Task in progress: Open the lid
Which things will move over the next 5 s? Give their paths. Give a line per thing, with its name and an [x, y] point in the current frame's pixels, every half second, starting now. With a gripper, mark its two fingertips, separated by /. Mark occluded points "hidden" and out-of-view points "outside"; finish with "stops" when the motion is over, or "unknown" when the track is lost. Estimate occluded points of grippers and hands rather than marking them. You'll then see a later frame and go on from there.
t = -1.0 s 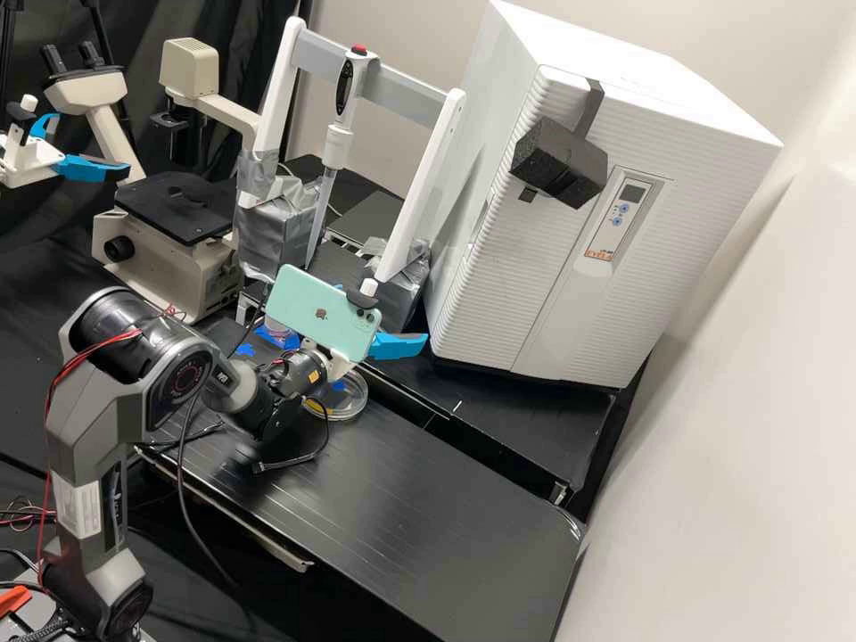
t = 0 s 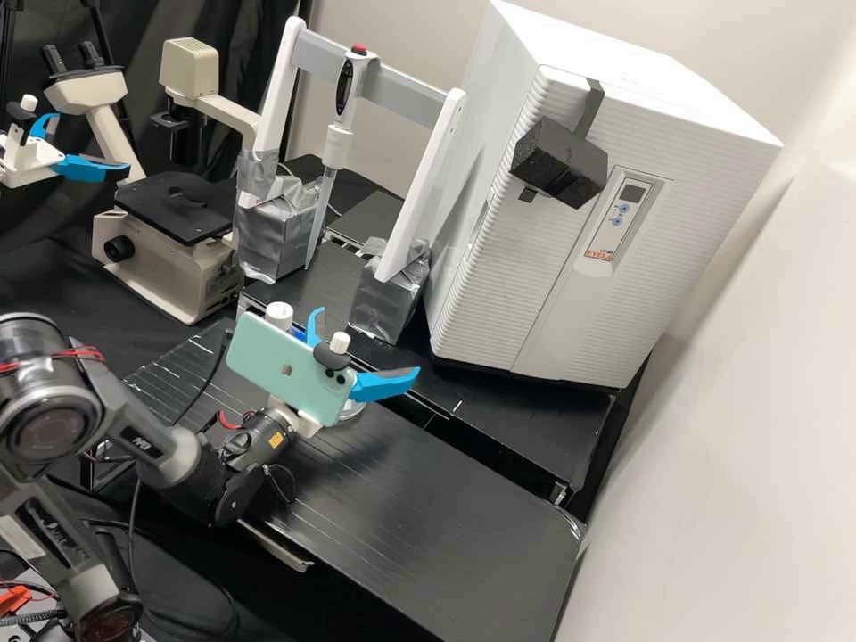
clear petri dish lid with blue mark: [336, 389] [336, 389] [336, 389] [336, 389] [336, 389] [336, 389] [337, 387] [339, 381] [362, 392] [398, 416] [413, 429]
right gripper: [324, 309]/[420, 368] [300, 332]/[395, 393] [293, 341]/[389, 399] [294, 346]/[389, 403] [296, 348]/[389, 404] [304, 350]/[384, 397] [308, 350]/[382, 394] [314, 345]/[385, 388] [341, 354]/[408, 404] [382, 374]/[443, 436] [397, 386]/[457, 449]

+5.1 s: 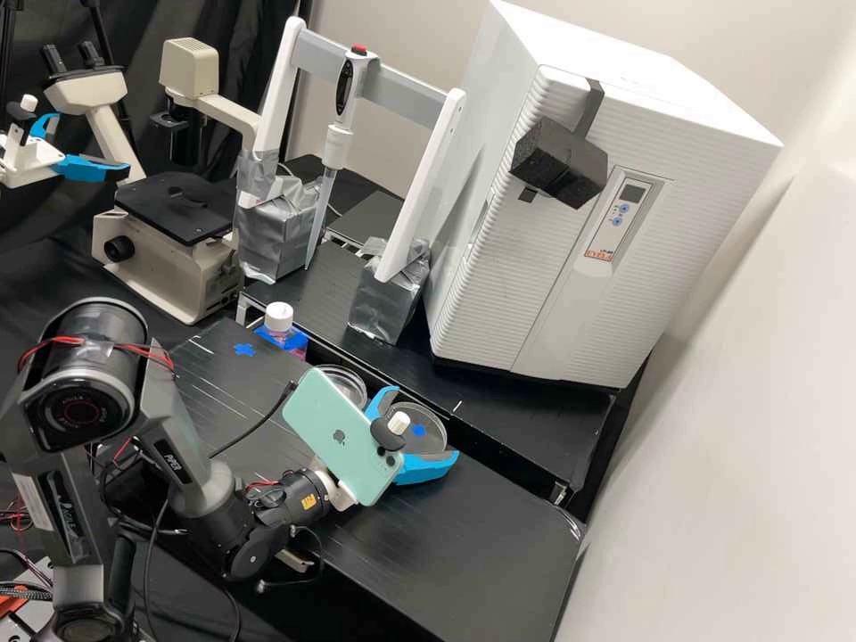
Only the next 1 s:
right gripper: [399, 388]/[459, 451] [392, 385]/[461, 455] [384, 341]/[469, 427]

